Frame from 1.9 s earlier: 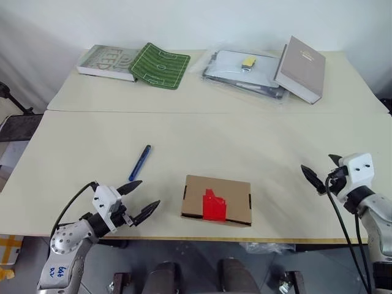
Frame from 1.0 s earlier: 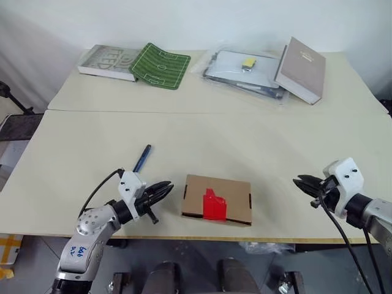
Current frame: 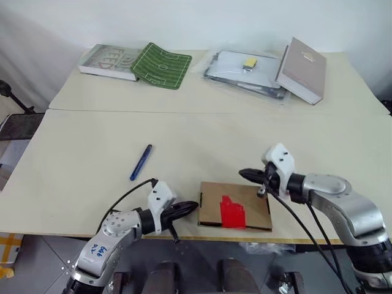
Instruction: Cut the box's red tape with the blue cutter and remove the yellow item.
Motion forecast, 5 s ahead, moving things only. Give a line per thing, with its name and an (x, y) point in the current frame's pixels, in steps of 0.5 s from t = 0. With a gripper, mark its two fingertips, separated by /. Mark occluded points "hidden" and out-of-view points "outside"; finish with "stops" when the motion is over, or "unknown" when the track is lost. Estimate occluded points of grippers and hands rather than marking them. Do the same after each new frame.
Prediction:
cardboard box with red tape: (235, 206) (243, 203) (235, 182) (235, 176) (236, 175) (238, 176) (239, 179) (241, 182) (240, 184) stops
blue cutter: (140, 162) (145, 161) (145, 161) (145, 161) (145, 161) (147, 161) stops
left gripper: (198, 203)/(198, 205) (194, 195)/(195, 197) (202, 194)/(202, 196) (194, 193)/(194, 195) (200, 176)/(200, 178) (217, 185)/(217, 187) (204, 186)/(204, 187) (193, 176)/(193, 178) (204, 167)/(204, 169) (195, 163)/(199, 166) (165, 161)/(176, 166)
right gripper: (239, 173)/(239, 171) (293, 186)/(293, 184) (258, 159)/(259, 157) (274, 125)/(275, 123) (276, 168)/(277, 166) (258, 166)/(258, 165) (276, 146)/(277, 144) (284, 168)/(285, 166) (268, 196)/(269, 194) (260, 199)/(263, 194) (256, 176)/(265, 163)

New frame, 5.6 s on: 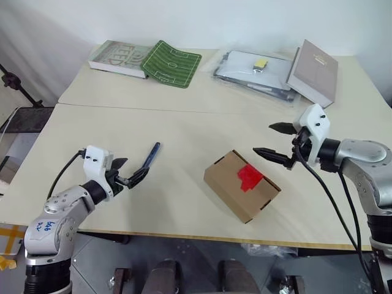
blue cutter: (149, 160) (146, 161) (145, 161) (149, 161) (152, 161) (152, 165) (147, 179) (147, 197) (145, 202) stops
left gripper: (128, 159)/(149, 167) (128, 163)/(149, 173) (130, 166)/(147, 174) (138, 167)/(150, 172) (146, 165)/(154, 169) (148, 168)/(152, 171) (143, 181)/(146, 185) (141, 198)/(144, 203) stops
right gripper: (252, 149)/(268, 126) (248, 152)/(263, 130) (244, 151)/(258, 128) (242, 149)/(255, 125) (243, 148)/(256, 124) (236, 150)/(248, 124) (218, 151)/(228, 123) (165, 186)/(168, 177) (160, 193)/(162, 179) (159, 196)/(160, 184) (151, 200)/(151, 190)

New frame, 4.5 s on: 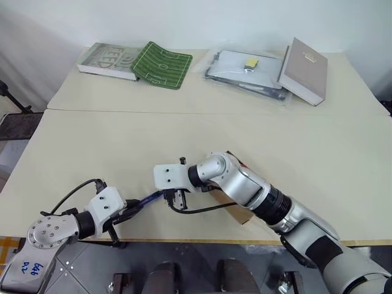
blue cutter: (145, 202) (145, 202) (141, 203) (140, 204) (142, 193) (145, 182) (151, 169) (158, 161) (163, 157) (166, 153) (174, 139)
left gripper: (140, 201)/(143, 206) (140, 201)/(143, 206) (137, 202)/(140, 207) (135, 203)/(138, 208) (137, 193)/(140, 198) (139, 183)/(142, 188) (145, 171)/(148, 176) (155, 161)/(158, 167) (160, 155)/(165, 161) (157, 152)/(165, 161) (143, 147)/(162, 165)
right gripper: (159, 196)/(160, 184) (151, 200)/(151, 190) (151, 198)/(150, 192) (152, 198)/(151, 193) (160, 187)/(159, 180) (167, 176)/(167, 168) (180, 160)/(183, 146) (169, 157)/(170, 150) (163, 155)/(162, 153) (167, 151)/(166, 149) (177, 137)/(175, 135)

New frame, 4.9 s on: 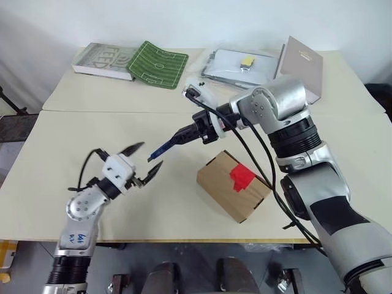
cardboard box with red tape: (235, 186) (241, 187) (243, 188) (245, 188) (247, 188) (248, 189) (251, 189) (253, 190) (255, 189) (256, 189) (253, 186)
blue cutter: (169, 145) (194, 118) (237, 127) (260, 141) (268, 149) (276, 158) (284, 165) (292, 166) (302, 145) (309, 143) (305, 157)
left gripper: (145, 142)/(164, 160) (135, 169)/(156, 185) (193, 168)/(199, 174) (221, 174)/(222, 175) (226, 175)/(227, 178) (231, 177)/(231, 180) (236, 179)/(236, 181) (240, 179)/(240, 182) (242, 179)/(242, 182) (240, 175)/(240, 178) (226, 161)/(225, 164)
right gripper: (171, 143)/(170, 140) (199, 116)/(198, 114) (241, 127)/(241, 124) (262, 142)/(262, 138) (269, 151)/(269, 147) (277, 159)/(277, 156) (284, 167)/(284, 163) (293, 168)/(293, 164) (307, 146)/(308, 143) (314, 144)/(317, 141) (313, 154)/(330, 149)

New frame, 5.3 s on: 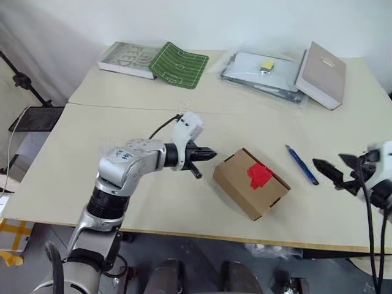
cardboard box with red tape: (252, 184) (251, 185) (248, 181) (242, 179) (234, 179) (232, 181) stops
left gripper: (217, 153)/(216, 155) (202, 167)/(202, 169) (216, 173)/(216, 175) (219, 171)/(219, 173) (214, 169)/(213, 171) (212, 163)/(212, 165) (220, 158)/(219, 160) (230, 169)/(230, 172) stops
right gripper: (312, 159)/(338, 154) (296, 179)/(303, 175) (275, 175)/(276, 173) (261, 175)/(261, 172) (254, 178)/(254, 175) (254, 176)/(259, 168) (254, 167)/(269, 152) (253, 167)/(274, 150) (266, 179)/(282, 162) (268, 188)/(274, 178) (258, 176)/(258, 174)

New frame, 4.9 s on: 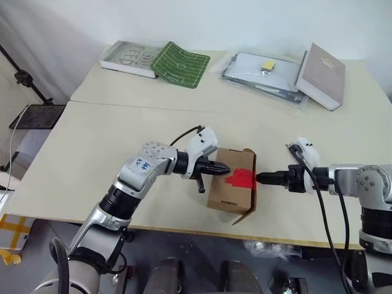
cardboard box with red tape: (233, 183) (234, 183) (236, 182) (237, 182) (240, 179) (253, 171) (261, 168) (258, 166) (257, 167) (245, 177) (242, 178)
yellow plush toy: hidden hidden hidden hidden hidden hidden hidden hidden (233, 167) (225, 170) (225, 170)
left gripper: (231, 169)/(230, 171) (231, 168)/(230, 171) (232, 169)/(232, 171) (232, 169)/(232, 171) (232, 168)/(232, 170) (228, 163)/(228, 165) (229, 155)/(229, 157) (233, 150)/(233, 152) (219, 162)/(219, 165) (206, 180)/(206, 182) (207, 175)/(206, 178)
right gripper: (256, 179)/(256, 176) (267, 164)/(268, 162) (260, 167)/(261, 165) (256, 170)/(256, 168) (256, 166)/(256, 165) (264, 147)/(265, 145) (266, 136)/(267, 133) (268, 132)/(268, 130) (282, 131)/(282, 129) (272, 155)/(272, 153) (265, 160)/(266, 158)

